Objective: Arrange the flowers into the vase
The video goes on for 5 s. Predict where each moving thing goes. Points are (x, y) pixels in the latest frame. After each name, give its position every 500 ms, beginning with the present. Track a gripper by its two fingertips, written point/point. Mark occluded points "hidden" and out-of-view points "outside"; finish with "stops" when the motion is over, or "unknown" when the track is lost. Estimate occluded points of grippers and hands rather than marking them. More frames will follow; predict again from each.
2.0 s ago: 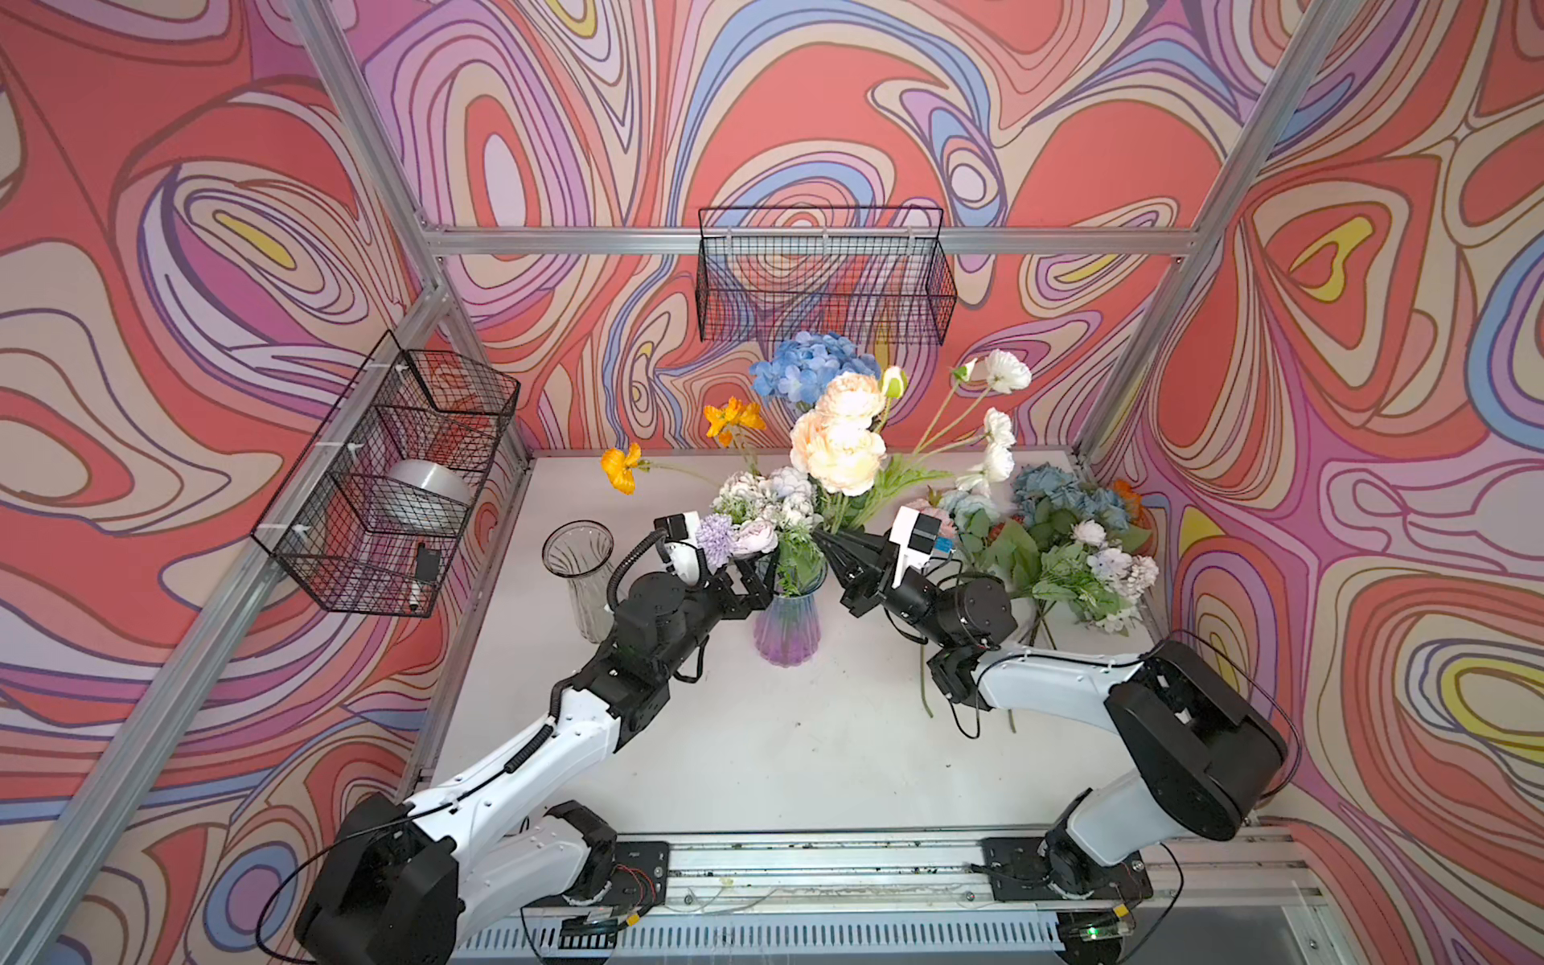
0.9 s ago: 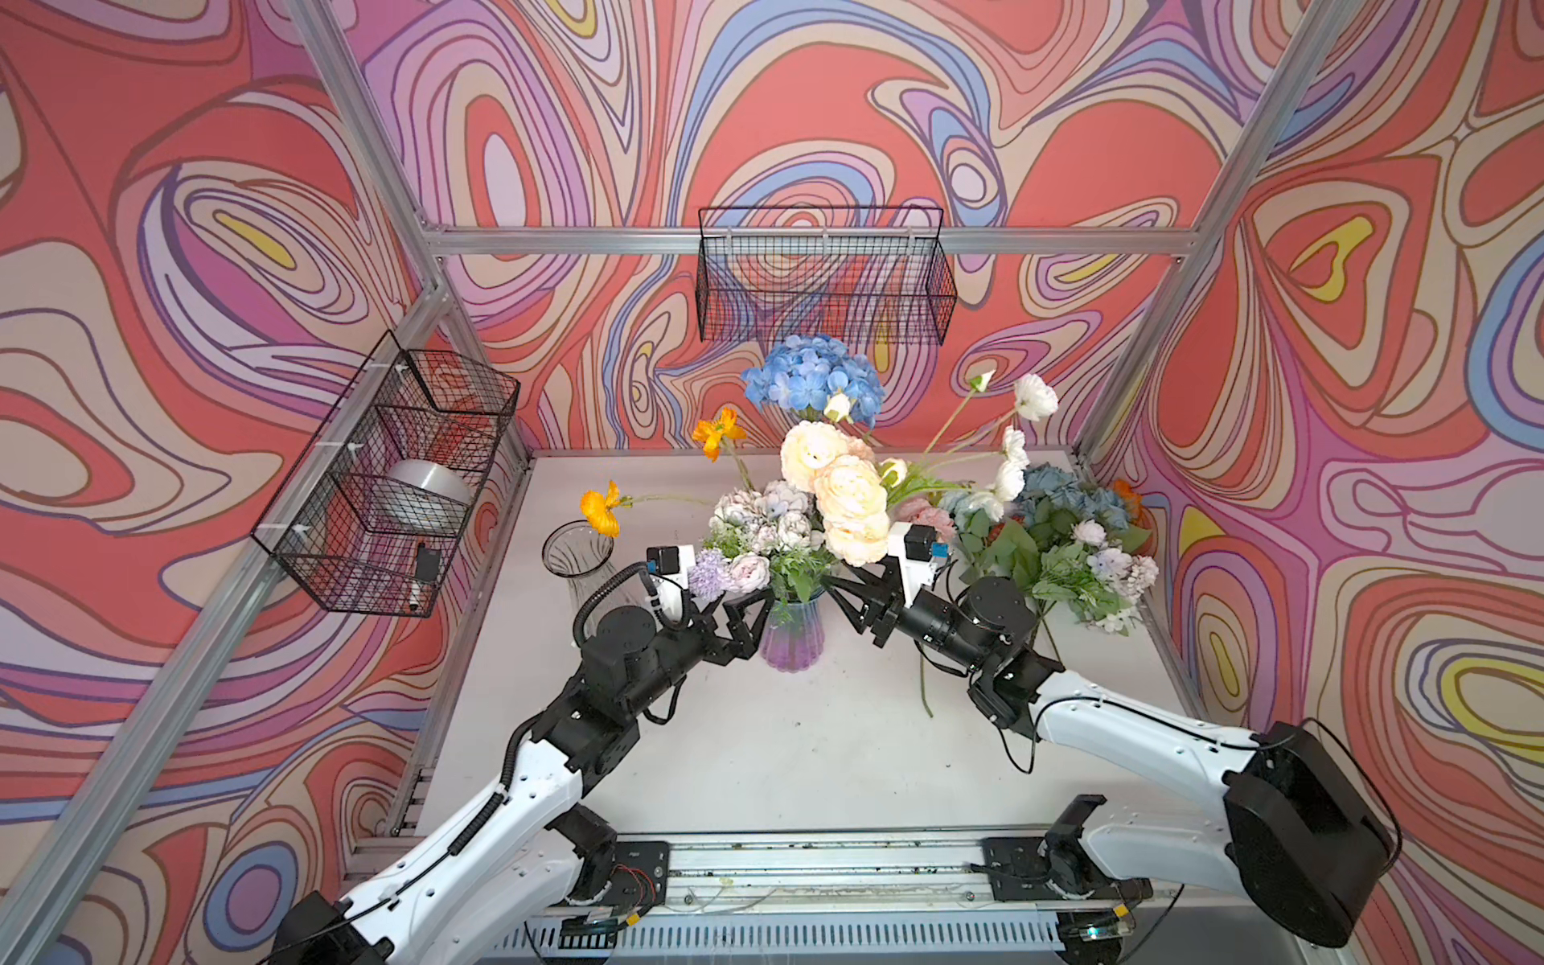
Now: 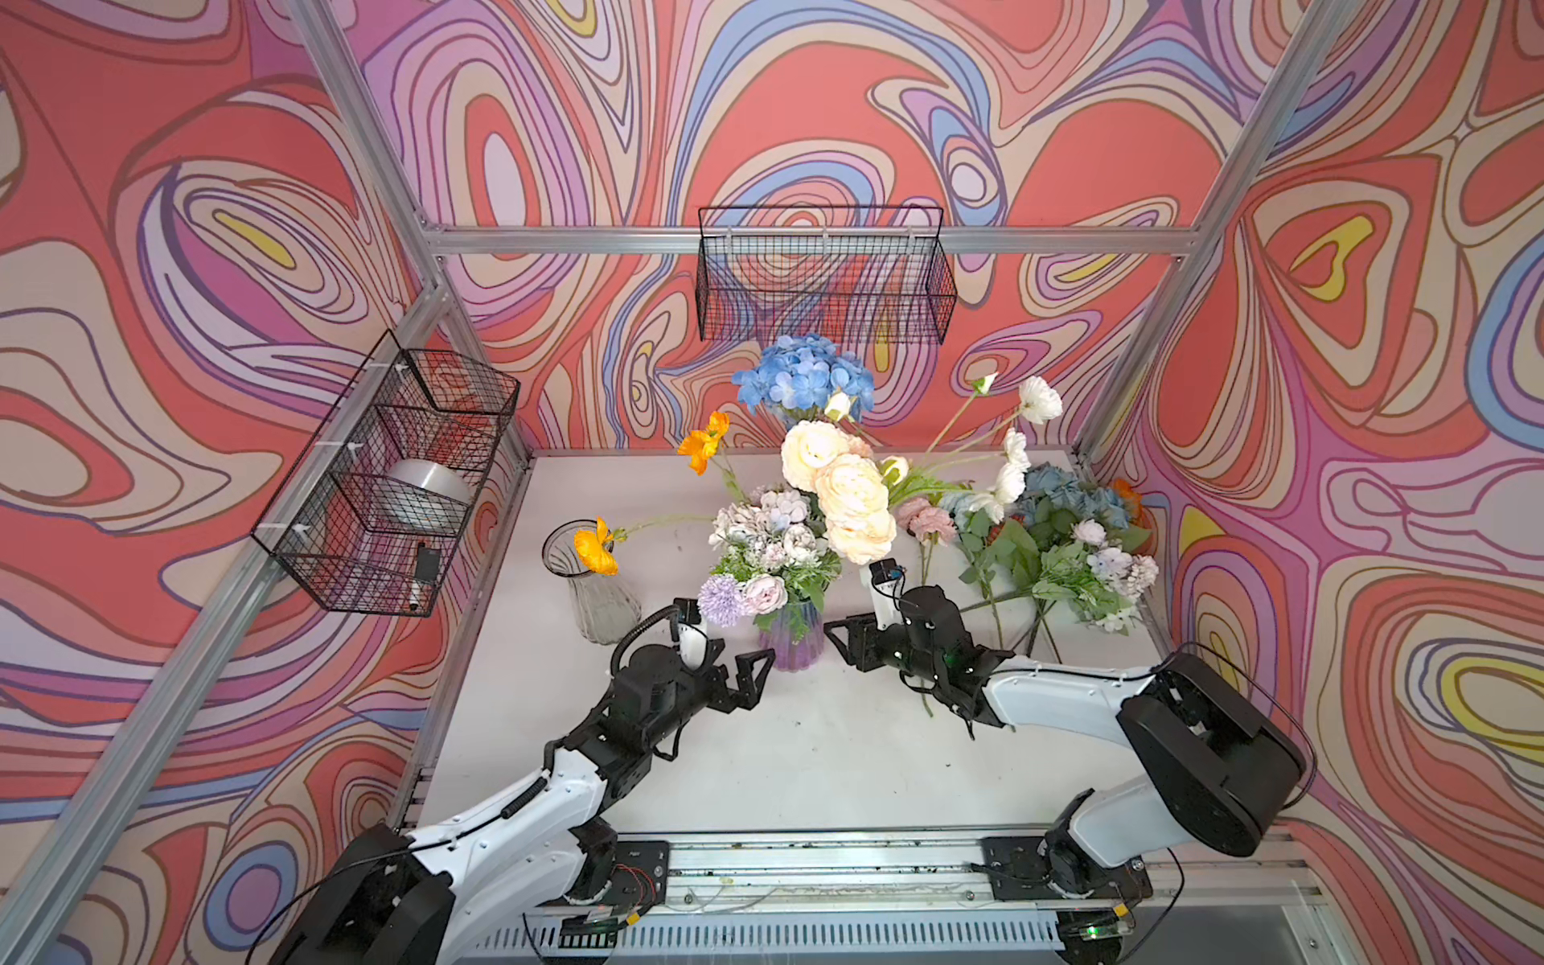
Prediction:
peach peony stem: (830, 504) (813, 495) (807, 490) (803, 487) (803, 487) (803, 487) (803, 487) (806, 485) (801, 482) stops
pink peony stem: (926, 569) (926, 569) (926, 569) (926, 569) (937, 561) (965, 539) (1028, 497) (1078, 454) (1035, 398) (894, 417) (844, 441)
robot's left gripper: (726, 643)/(773, 655) (736, 640)/(783, 654) (723, 639)/(773, 650) (711, 624)/(763, 636) (706, 613)/(759, 625) (708, 601)/(761, 615) (723, 583)/(778, 600) (727, 555)/(785, 569) (712, 548)/(773, 556) (703, 544)/(764, 550) (692, 538)/(753, 541)
robot's right gripper: (824, 628)/(846, 622) (804, 611)/(824, 607) (848, 569)/(870, 570) (913, 575)/(941, 580) (916, 578)/(926, 580) (933, 572)/(935, 572) (1002, 519)/(1004, 520) (1037, 487)/(1039, 487) (981, 447)/(982, 446) (855, 471)/(856, 469) (814, 500)/(815, 496)

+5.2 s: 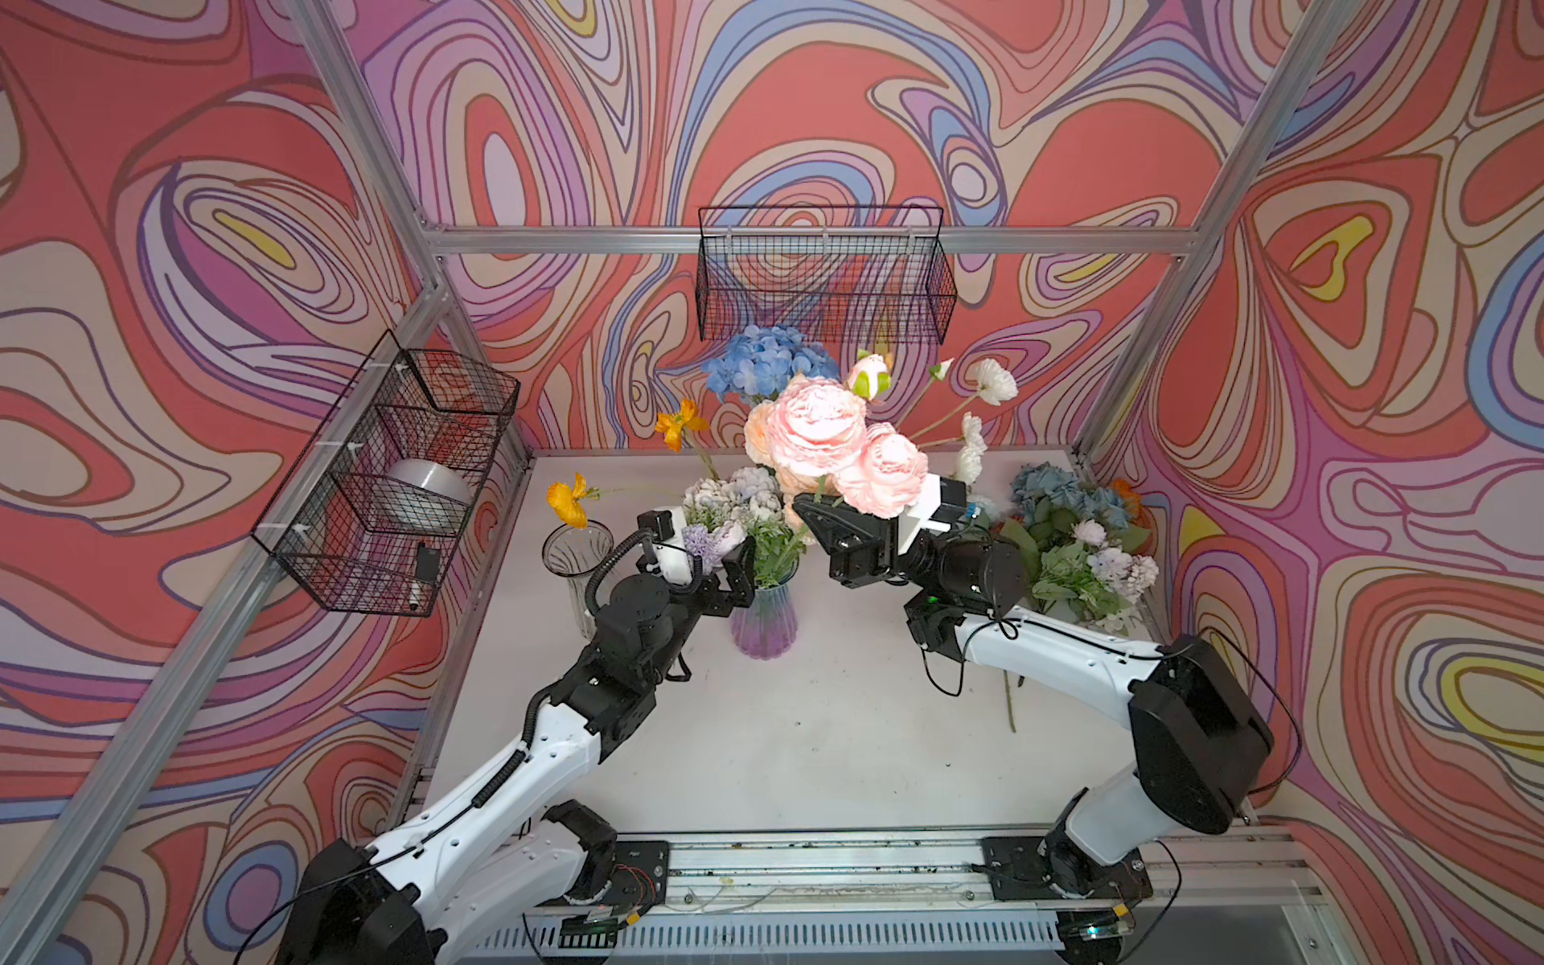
purple glass vase: (762, 610) (762, 610) (762, 610) (762, 610) (762, 610) (761, 610) (758, 610) (752, 603) (728, 574) (701, 543) (695, 536)
peach peony stem: (791, 478) (787, 478) (787, 478) (796, 482) (803, 485) (811, 488) (810, 486) (796, 475) (759, 460) (719, 441) (711, 439)
pink peony stem: (837, 451) (791, 482) (774, 507) (777, 528) (787, 565) (789, 562) (786, 555) (765, 540) (710, 512) (653, 481) (641, 475)
robot's left gripper: (692, 538)/(752, 540) (689, 537)/(749, 539) (690, 538)/(749, 540) (685, 550)/(744, 553) (683, 600)/(738, 608) (685, 639)/(739, 644) (658, 668)/(711, 660) (644, 676)/(698, 660) (630, 673)/(682, 653) (620, 682)/(675, 662) (600, 662)/(659, 641)
robot's right gripper: (799, 502)/(799, 499) (771, 521)/(772, 518) (759, 549)/(760, 547) (760, 558)/(762, 553) (762, 585)/(770, 564) (778, 611)/(799, 576) (752, 613)/(784, 574) (738, 594)/(773, 562) (710, 566)/(745, 536) (676, 540)/(712, 509) (688, 555)/(728, 521)

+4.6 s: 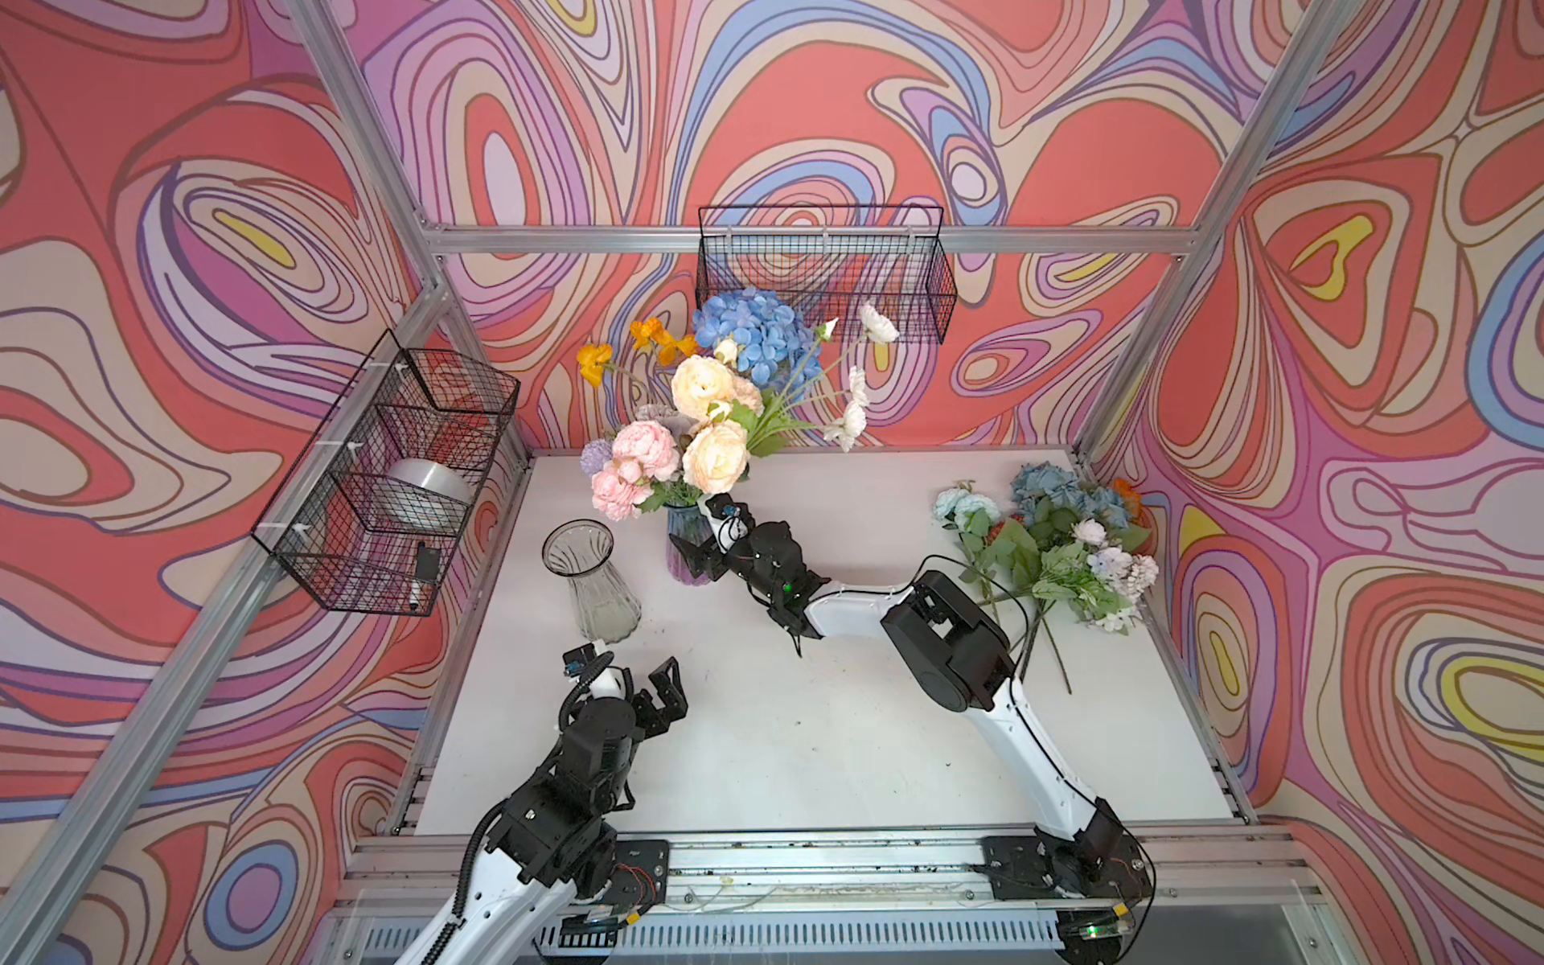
clear glass vase: (591, 581) (591, 581) (591, 581) (590, 580) (589, 575) (597, 581) (684, 614) (782, 623) (791, 627) (781, 636) (780, 634)
robot's left gripper: (618, 682)/(673, 662) (589, 646)/(650, 623) (552, 617)/(611, 587) (561, 577)/(622, 557) (559, 565)/(608, 549) (570, 567)/(612, 554) (650, 593)/(692, 589) (772, 590)/(813, 601) (781, 582)/(842, 603) (744, 576)/(806, 596) (709, 549)/(765, 555)
robot's right gripper: (672, 534)/(709, 504) (698, 554)/(739, 521) (749, 547)/(800, 520) (782, 559)/(836, 537) (781, 565)/(834, 542) (787, 564)/(841, 542) (862, 548)/(922, 541) (960, 536)/(1020, 555) (956, 543)/(1014, 562) (951, 543)/(1009, 562) (946, 544)/(1001, 562)

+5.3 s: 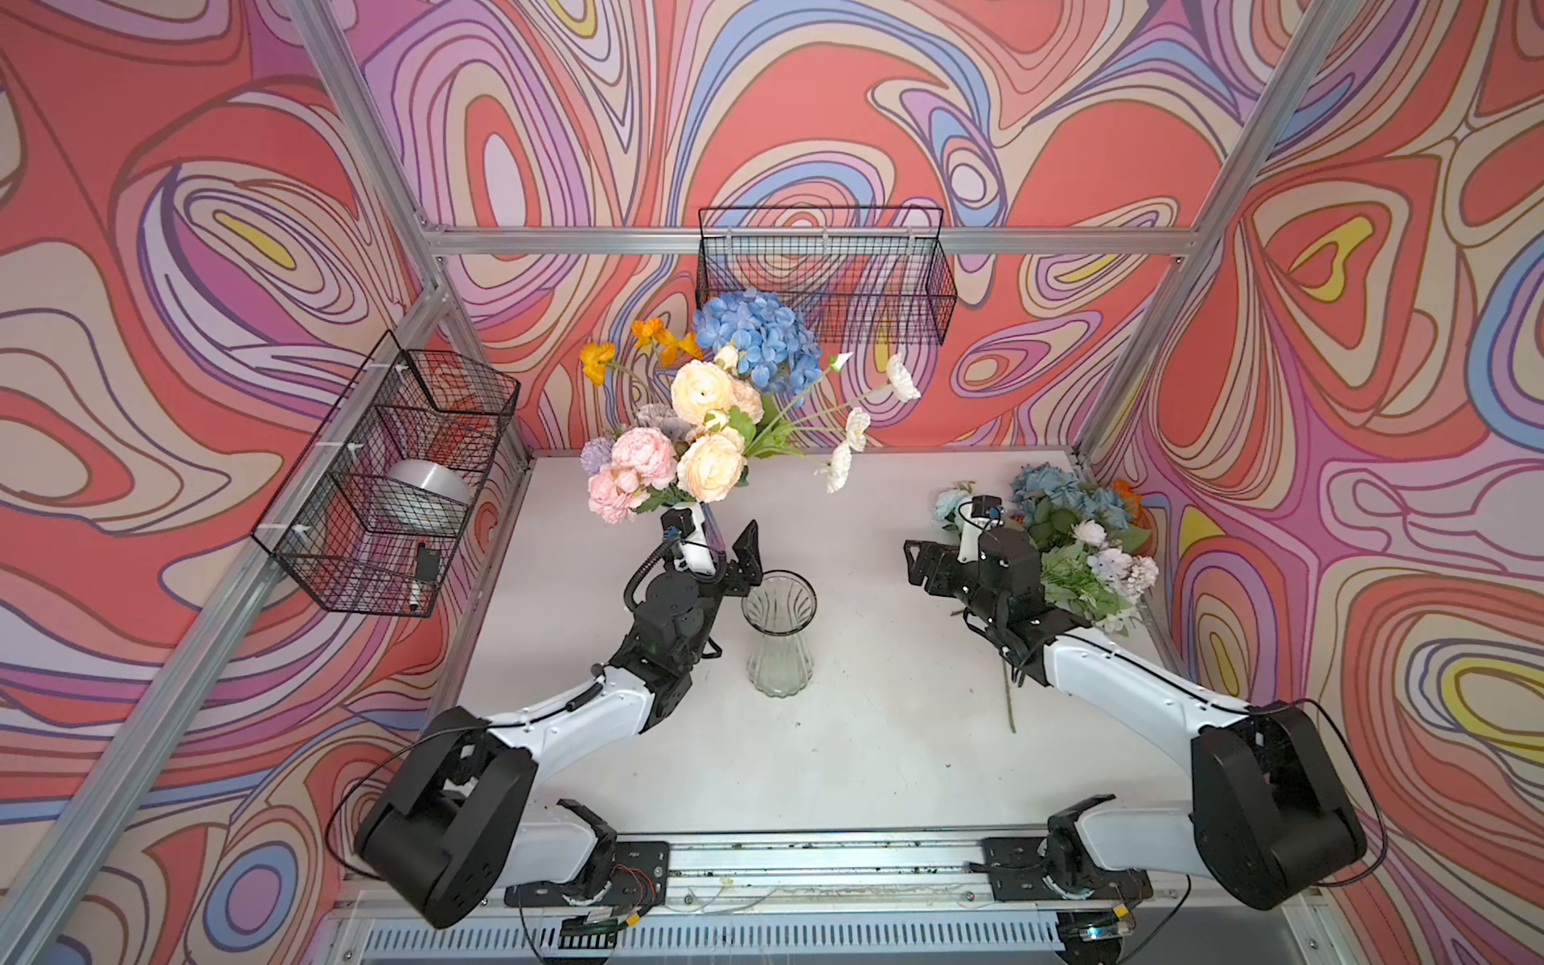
purple glass vase: (695, 536) (691, 534) (671, 528) (637, 526) stops
clear glass vase: (779, 632) (784, 632) (784, 632) (784, 632) (784, 632) (784, 632) (784, 632) (784, 632) (787, 626) (813, 618) (838, 615)
peach peony stem: (709, 441) (703, 440) (671, 437) (609, 441) (592, 444) stops
pink peony stem: (639, 478) (633, 476) (601, 468) (546, 456) (534, 451) stops
light blue flower stem: (987, 565) (987, 565) (987, 565) (987, 565) (987, 565) (987, 565) (989, 542) (991, 512) (959, 422) (911, 348) (876, 326)
robot's left gripper: (709, 524)/(758, 525) (715, 519)/(766, 519) (690, 506)/(748, 504) (654, 506)/(711, 500) (643, 535)/(699, 526) (668, 586)/(724, 580) (676, 643)/(733, 641) (702, 677)/(759, 678) (734, 665)/(789, 668) (778, 638)/(831, 647) (809, 628)/(860, 641)
robot's right gripper: (907, 543)/(951, 550) (895, 548)/(934, 550) (905, 546)/(952, 548) (949, 541)/(994, 553) (973, 590)/(1001, 599) (985, 605)/(1010, 612) (993, 621)/(995, 622) (983, 577)/(985, 578) (963, 503)/(965, 503) (893, 467)/(895, 466) (861, 447)/(863, 446)

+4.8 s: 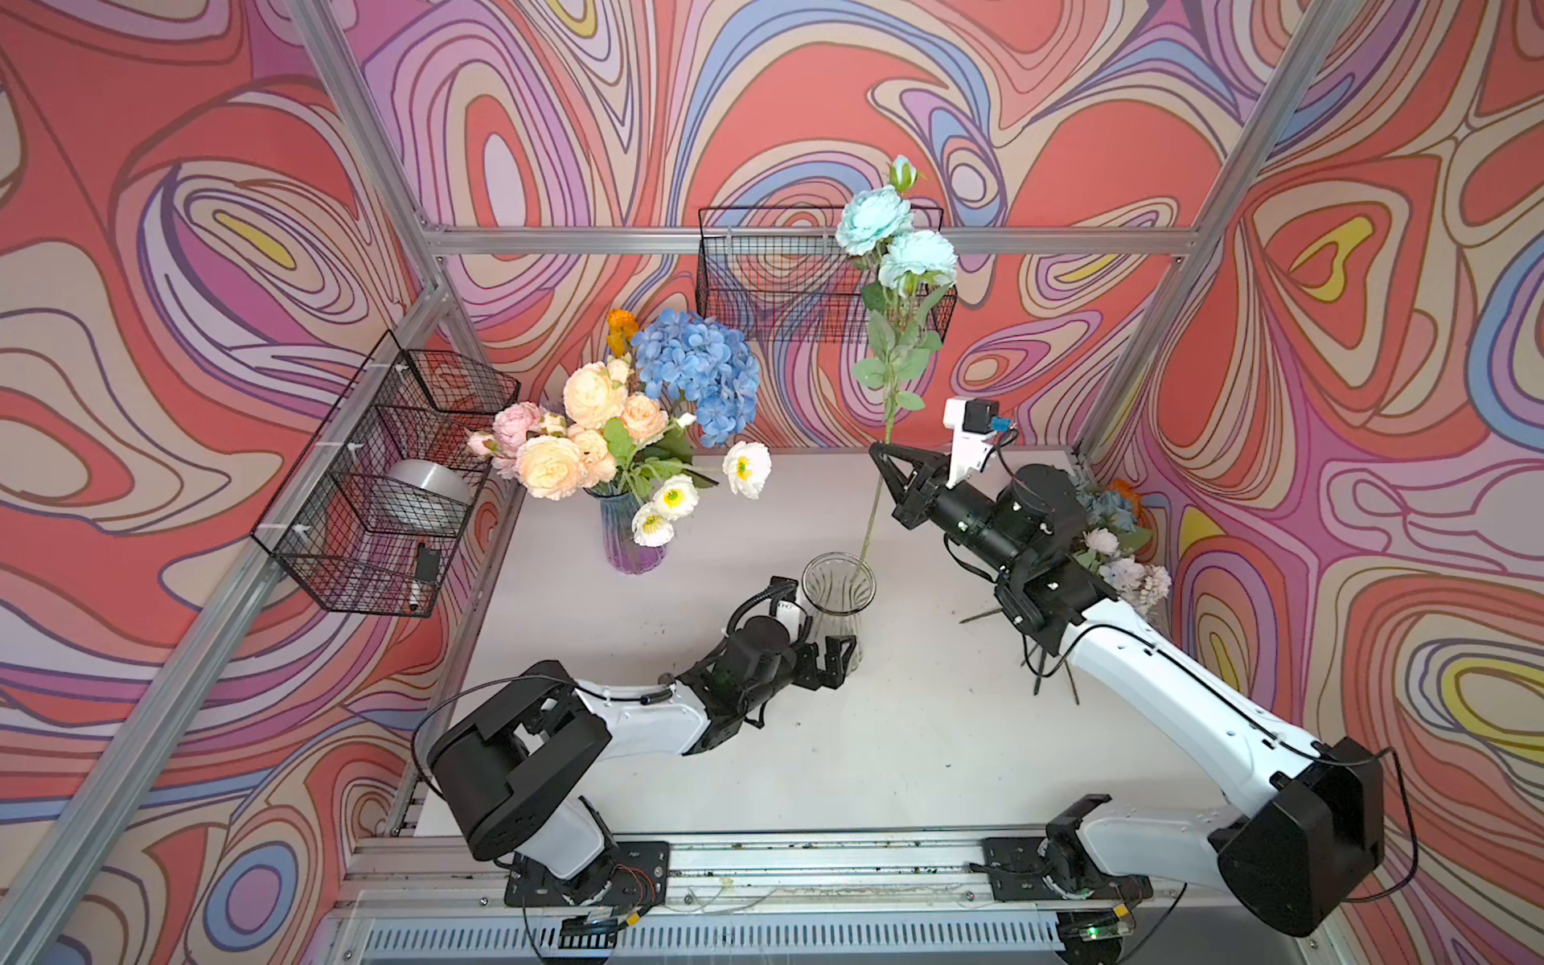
light blue flower stem: (893, 314) (856, 340) (806, 413) (810, 444) (818, 473) (813, 487) stops
lilac and white bouquet: (1100, 586) (1100, 586) (1100, 586) (1100, 586) (1100, 586) (1100, 586) (1100, 586) (1100, 586) (1100, 586) (1102, 580) (1129, 550)
robot's left gripper: (805, 629)/(856, 641) (784, 624)/(837, 637) (733, 611)/(791, 621) (741, 591)/(800, 606) (743, 591)/(802, 606) (756, 570)/(815, 585) (746, 568)/(805, 577) (730, 581)/(787, 583) (722, 584)/(778, 583) stops
robot's right gripper: (873, 446)/(875, 445) (847, 472)/(849, 471) (822, 526)/(824, 525) (831, 549)/(833, 547) (833, 558)/(849, 549) (875, 542)/(901, 536) (1006, 544)/(1032, 562) (992, 582)/(1006, 607) (1002, 593)/(1013, 621) (1001, 593)/(1003, 600) (1018, 580)/(1019, 583)

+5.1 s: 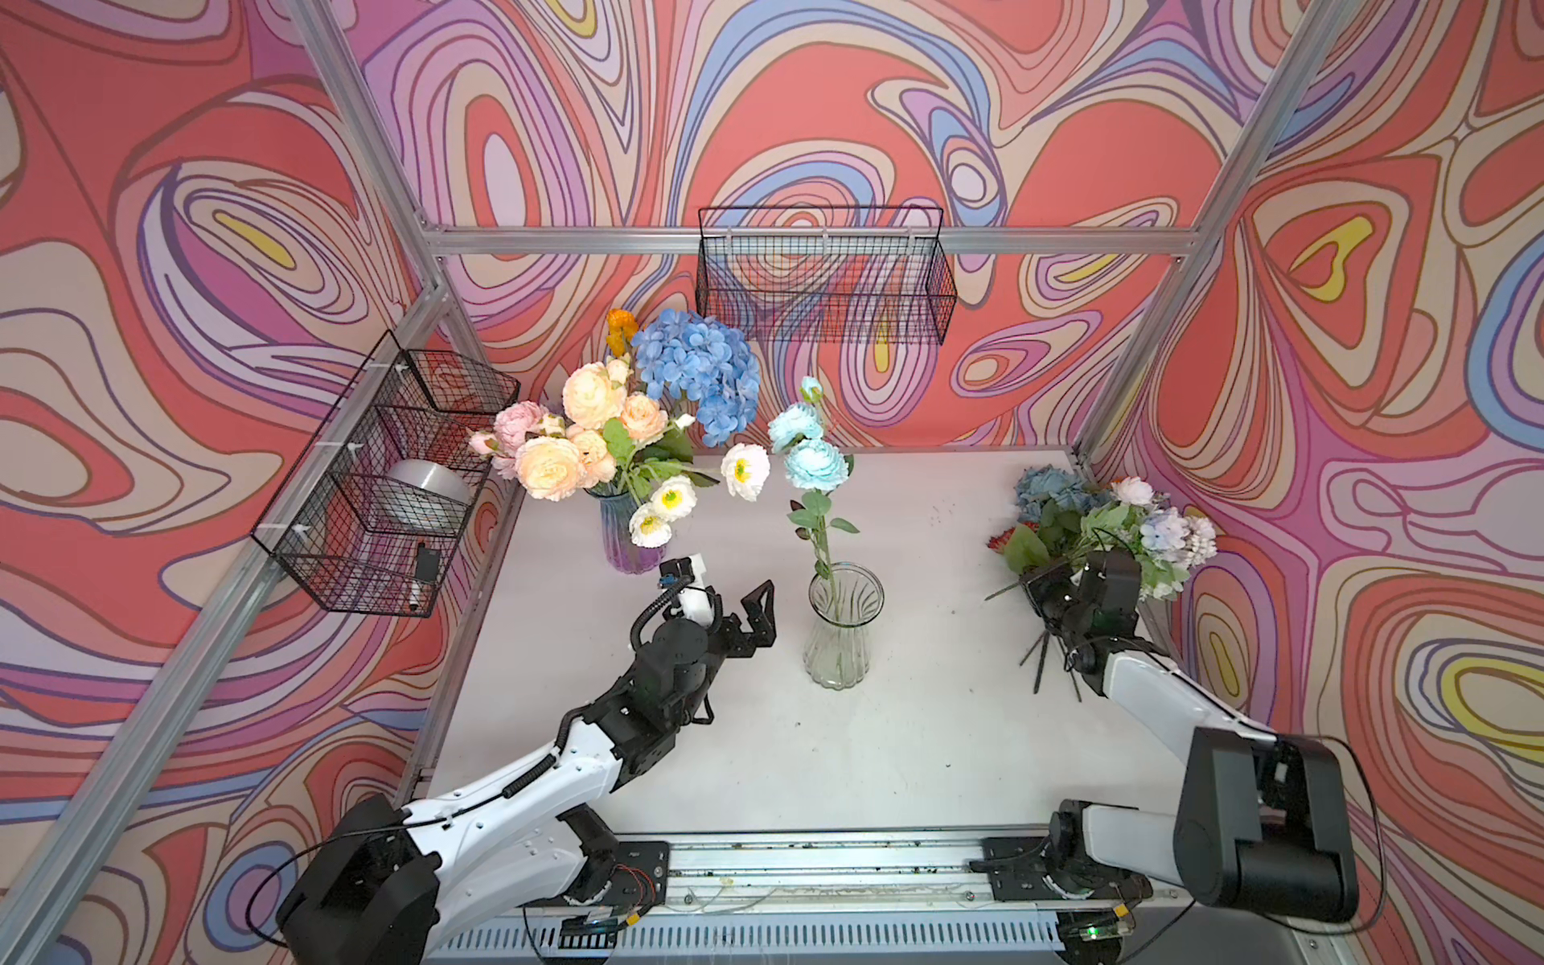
lilac and white bouquet: (1136, 543) (1052, 519) (967, 495) (883, 470) (843, 504) (825, 519) (815, 529) (811, 538) (807, 544) stops
robot's left gripper: (715, 588)/(771, 584) (724, 592)/(779, 588) (722, 587)/(775, 581) (732, 577)/(782, 575) (756, 580)/(801, 591) (782, 573)/(821, 595) (803, 561)/(840, 584) (795, 556)/(834, 574) (806, 564)/(849, 590) (781, 561)/(832, 577) (778, 566)/(831, 579)
robot's right gripper: (1027, 569)/(1029, 572) (1020, 516)/(1023, 518) (913, 515)/(916, 514) (840, 547)/(843, 544) (818, 571)/(820, 568) (823, 585)/(825, 582) (818, 593)/(824, 584) (817, 597)/(831, 577) (823, 593)/(840, 569) (822, 584)/(837, 565) (861, 551)/(889, 535)

